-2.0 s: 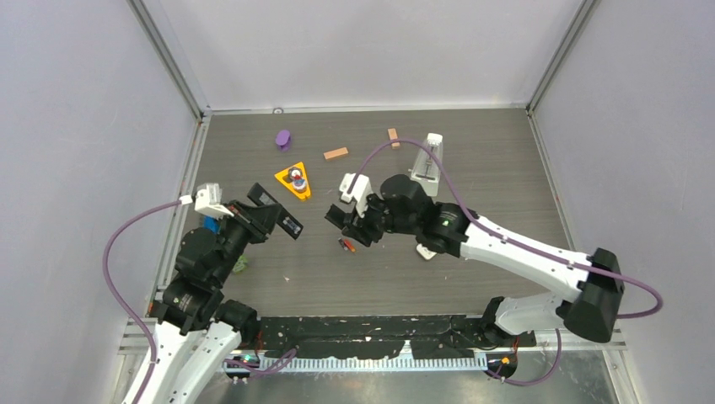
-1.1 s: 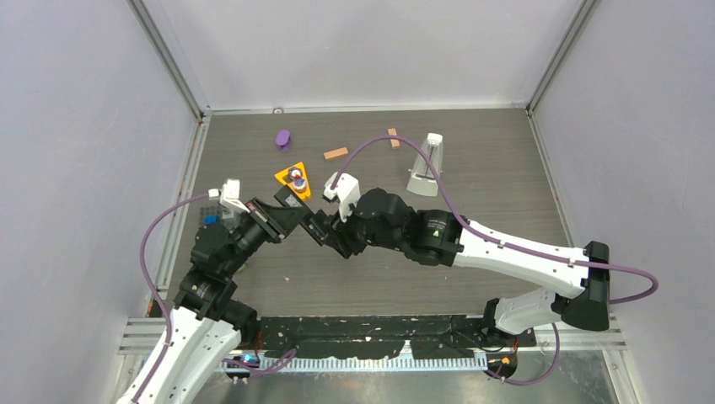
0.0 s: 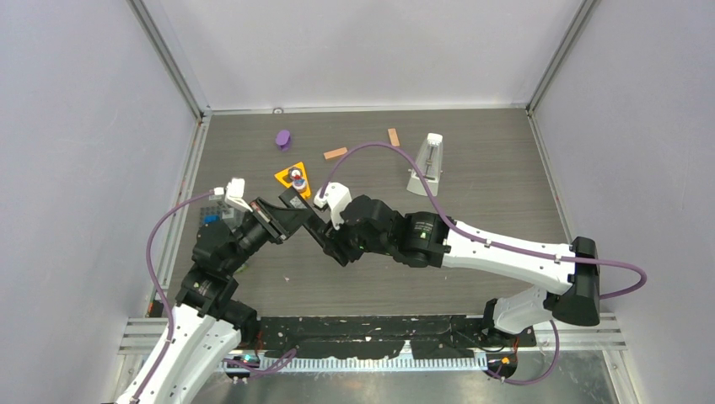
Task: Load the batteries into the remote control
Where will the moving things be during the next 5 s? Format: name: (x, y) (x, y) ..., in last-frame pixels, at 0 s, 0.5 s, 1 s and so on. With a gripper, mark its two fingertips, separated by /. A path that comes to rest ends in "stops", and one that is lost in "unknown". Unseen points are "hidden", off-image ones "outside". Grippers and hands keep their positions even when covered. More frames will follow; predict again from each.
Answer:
robot's left gripper: (309, 210)/(311, 209) (308, 210)/(310, 209) (308, 214)/(310, 212) (311, 218)/(312, 216) stops
robot's right gripper: (326, 250)/(336, 237) (323, 249)/(334, 236) (323, 252)/(334, 240) (325, 256)/(336, 243) (326, 257)/(336, 245) (326, 255)/(337, 243) (326, 254)/(336, 241) (322, 251)/(335, 237) (313, 245)/(326, 232) (308, 243)/(329, 223) (319, 228)/(345, 214)

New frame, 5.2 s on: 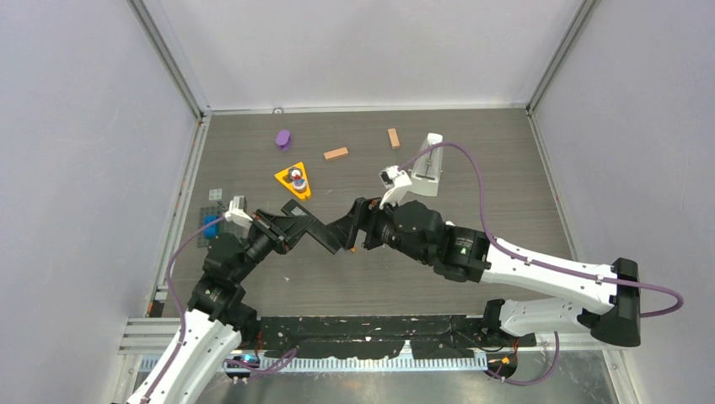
black remote control: (311, 227) (307, 222) (303, 216) (301, 213) (299, 211) (296, 209) (294, 209) (296, 214) (306, 227) (316, 239) (323, 235)
robot's left gripper: (312, 218)/(312, 216) (308, 208)/(306, 206) (302, 206)/(300, 203) (303, 205)/(301, 202) (301, 203)/(299, 201) (299, 201)/(297, 198) (297, 200)/(294, 197) (294, 212)/(292, 209) (303, 226)/(302, 224) (319, 231)/(320, 231) (328, 232)/(329, 233)
robot's right gripper: (328, 226)/(353, 220) (322, 217)/(341, 219) (316, 214)/(331, 218) (307, 213)/(316, 216) (303, 211)/(308, 212) (297, 208)/(301, 210) (294, 206)/(298, 208) (295, 206)/(307, 209) (318, 211)/(335, 206) (325, 257)/(336, 239) (321, 259)/(323, 252)

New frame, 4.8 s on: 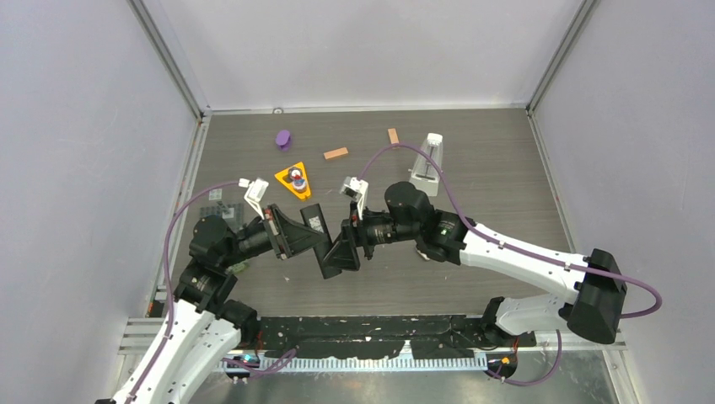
black remote control: (321, 241) (331, 226) (416, 182) hidden (477, 194) (473, 201) (473, 203) hidden hidden hidden hidden
white remote control: (438, 240) (438, 240) (438, 240) (438, 240) (438, 240) (438, 240) (438, 240) (438, 240) (438, 240) (438, 240) (411, 238)
robot's left gripper: (326, 233)/(327, 234) (328, 230)/(329, 240) (301, 220)/(321, 231) (297, 231)/(320, 235) (298, 236)/(320, 239) (299, 236)/(321, 239) (296, 233)/(319, 239) (296, 233)/(319, 239) (300, 234)/(322, 241) (302, 234)/(324, 241) (306, 236)/(328, 241)
robot's right gripper: (324, 264)/(331, 247) (321, 251)/(323, 248) (399, 203)/(404, 202) (488, 197)/(493, 198) (485, 203)/(490, 203) (480, 212)/(486, 211) (469, 214)/(482, 212) (450, 226)/(468, 231) (429, 229)/(456, 243) (433, 227)/(457, 244) (435, 227)/(450, 237)

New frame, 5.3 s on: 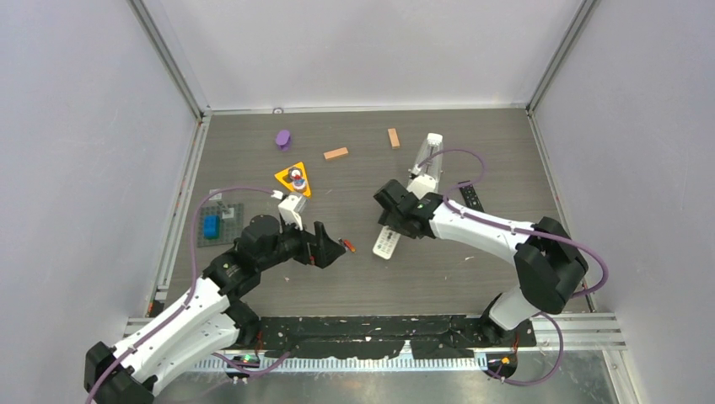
white remote control: (389, 237) (364, 230) (340, 224) (329, 222) (318, 223) (310, 220) (308, 218) (308, 218) (324, 217) stops
robot's left gripper: (319, 238)/(344, 247) (326, 233)/(350, 236) (333, 224)/(346, 225) (342, 226)/(342, 229) (327, 226)/(335, 232) (308, 222)/(321, 233) (307, 220)/(320, 230) (309, 222)/(322, 230) (325, 224)/(341, 239) (343, 238)/(344, 242) (341, 230)/(342, 232)
robot's right gripper: (388, 220)/(404, 227) (348, 213)/(364, 217) (326, 207)/(332, 203) (320, 204)/(318, 199) (324, 200)/(330, 194) (315, 195)/(334, 186) (308, 210)/(318, 206) (309, 204)/(311, 203) (328, 201)/(330, 198) (332, 219)/(332, 216) (334, 217)/(339, 203)

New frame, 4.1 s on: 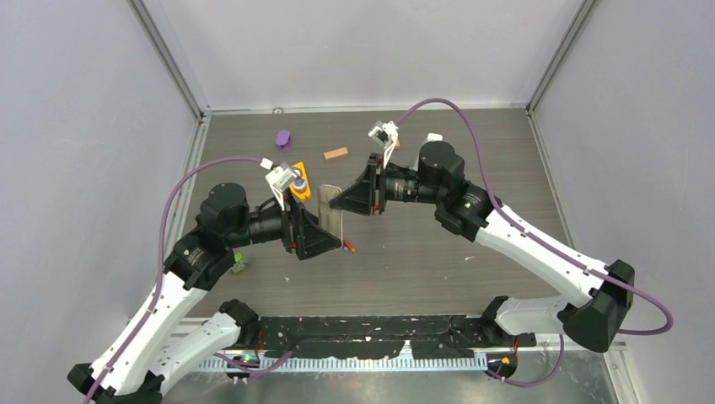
white remote control: (331, 217) (326, 215) (322, 214) (317, 212) (315, 216) (314, 220) (322, 218) (321, 219) (323, 229) (325, 239) (326, 250)
robot's left gripper: (329, 227)/(341, 241) (344, 241)/(344, 243) (337, 224)/(339, 227) (327, 209)/(329, 209) (321, 207)/(323, 205) (315, 211)/(319, 209) (318, 205)/(319, 204) (314, 204)/(314, 203) (309, 213)/(313, 216) (317, 233)/(318, 235) (318, 235)/(320, 235)
robot's right gripper: (332, 203)/(333, 200) (333, 220)/(332, 217) (336, 222)/(343, 207) (329, 227)/(336, 220) (325, 217)/(326, 216) (329, 223)/(329, 222) (332, 226)/(333, 223) (323, 225)/(323, 224) (326, 236)/(327, 234) (333, 248)/(333, 245) (354, 221)/(366, 216)

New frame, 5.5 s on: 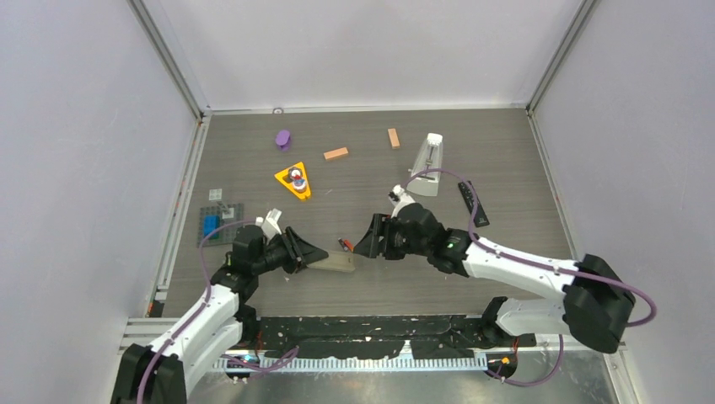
robot's right gripper: (355, 249)/(372, 250) (340, 255)/(354, 258) (334, 258)/(346, 262) (335, 256)/(347, 261) (337, 256)/(351, 260) (336, 256)/(351, 260) (334, 254)/(347, 260) (340, 255)/(353, 261) stops

